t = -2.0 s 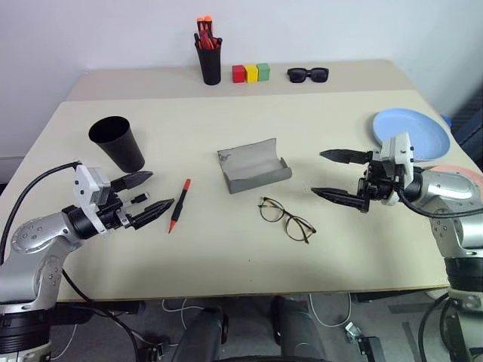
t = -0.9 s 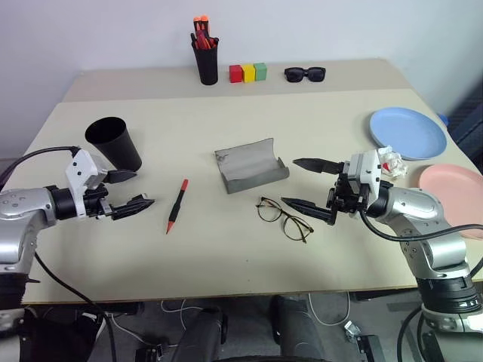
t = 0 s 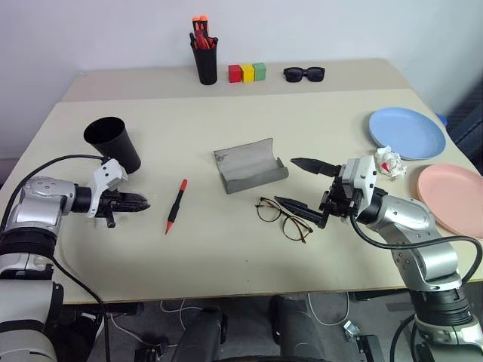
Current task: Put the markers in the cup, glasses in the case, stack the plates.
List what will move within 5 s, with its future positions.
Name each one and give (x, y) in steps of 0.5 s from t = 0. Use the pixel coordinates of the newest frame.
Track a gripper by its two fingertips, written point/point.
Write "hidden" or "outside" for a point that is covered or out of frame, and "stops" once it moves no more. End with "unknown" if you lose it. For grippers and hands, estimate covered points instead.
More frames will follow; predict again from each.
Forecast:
white marker with black cap: (122, 208) (122, 210) (122, 210) (122, 210) (139, 176) (152, 128) (93, 72) (85, 109) (125, 146) hidden (125, 146)
left gripper: (147, 201)/(150, 206) (165, 183)/(168, 186) (146, 182)/(151, 192) (140, 198)/(146, 224) (155, 158)/(159, 172) (162, 105)/(166, 109) (85, 39)/(92, 41) (73, 79)/(79, 80) (74, 84)/(111, 88) (152, 106)/(188, 119) (155, 189)/(186, 198)
right gripper: (290, 160)/(274, 197) (291, 155)/(274, 192) (288, 157)/(272, 193) (288, 156)/(272, 192) (290, 155)/(273, 191) (291, 153)/(272, 189) (288, 150)/(271, 186) (287, 149)/(270, 185) (287, 148)/(270, 184) (297, 146)/(283, 182) (297, 156)/(285, 194)

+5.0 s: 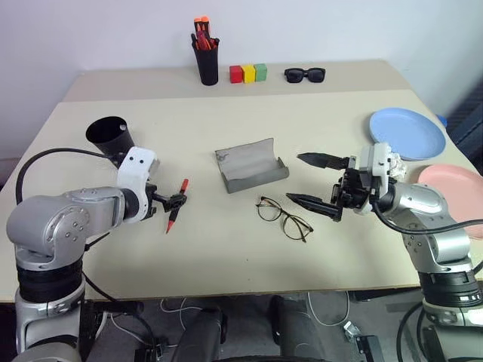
red and black marker: (177, 206) (177, 206) (147, 160) (108, 103) (97, 89) (117, 130) (122, 143) stops
gray glasses case: (252, 167) (252, 167) (252, 167) (252, 167) (252, 167) (252, 167) (252, 167) (252, 167) (254, 167) (207, 173) (207, 193)
left gripper: (155, 189)/(186, 198) (162, 206)/(191, 214) (139, 165)/(160, 170) (107, 115)/(119, 116) (97, 101)/(103, 100) (95, 111)/(122, 115) (132, 102)/(168, 112) (251, 161)/(268, 181) (263, 178)/(266, 182) (214, 185)/(217, 189) (210, 203)/(212, 213)
right gripper: (297, 156)/(285, 194) (294, 155)/(281, 193) (294, 153)/(281, 191) (293, 152)/(280, 189) (294, 151)/(279, 187) (294, 150)/(279, 186) (295, 147)/(279, 184) (298, 144)/(281, 180) stops

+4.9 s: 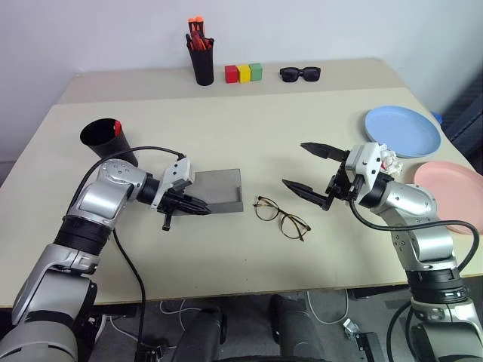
round-framed eyeglasses: (285, 219) (285, 219) (285, 219) (285, 219) (285, 219) (285, 212) (265, 195) (236, 197) (208, 200) (209, 205) (206, 206)
left gripper: (208, 206)/(211, 212) (215, 191)/(215, 217) (189, 177)/(195, 208) (169, 181)/(178, 214) (167, 182)/(176, 216) (167, 181)/(178, 215) (155, 180)/(167, 211) (147, 183)/(160, 213) (139, 186)/(153, 215) (146, 164)/(165, 191) (182, 139)/(187, 146)
right gripper: (300, 144)/(281, 179) (298, 153)/(281, 185) (293, 178)/(277, 207) (289, 192)/(277, 216) (288, 206)/(283, 216) (288, 202)/(285, 208) (267, 184)/(264, 190) (239, 188)/(236, 193) (211, 191)/(208, 196) (214, 139)/(195, 162) (248, 131)/(226, 153)

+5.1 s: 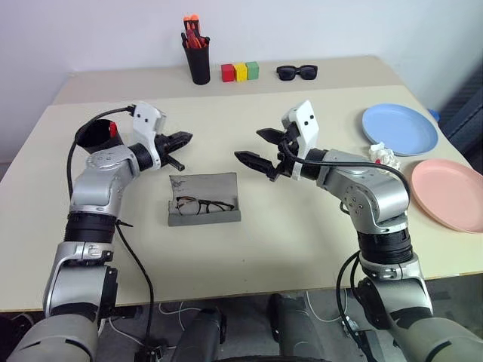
gray glasses case: (205, 199) (205, 201) (205, 218) (205, 220) stops
pink plate: (454, 196) (454, 196) (454, 196) (454, 196) (454, 196) (459, 194) (444, 149) (413, 118) (402, 130) stops
left gripper: (190, 134)/(192, 137) (196, 170)/(198, 173) (192, 189)/(195, 193) (195, 148)/(207, 167) (201, 143)/(211, 168) (205, 147)/(214, 173) (204, 144)/(215, 170) stops
right gripper: (256, 132)/(234, 153) (253, 131)/(229, 152) (249, 127)/(226, 149) (343, 138)/(317, 152) (405, 166)/(385, 183) (423, 175)/(416, 188) (408, 140)/(404, 149) (378, 114)/(375, 123) (372, 110)/(361, 126) (375, 149)/(352, 160) (380, 153)/(366, 167)

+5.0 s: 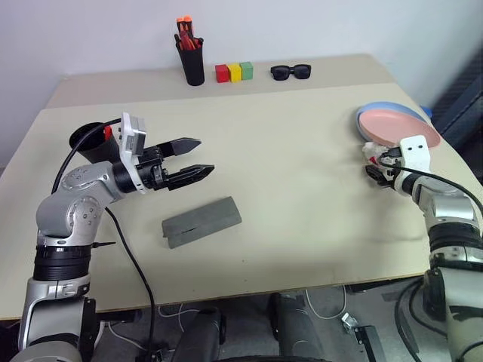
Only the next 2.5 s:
crumpled white and red paper: (379, 157) (381, 146) (383, 132) (379, 125) stops
left gripper: (202, 142)/(215, 167) (202, 142)/(216, 167) (202, 143)/(216, 168) (195, 151)/(210, 176) (178, 166)/(193, 192) (161, 181)/(176, 209)
right gripper: (380, 153)/(366, 167) (381, 141)/(372, 153) (384, 126)/(376, 139) (374, 121)/(362, 138) (337, 145)/(329, 172) (300, 168)/(295, 207)

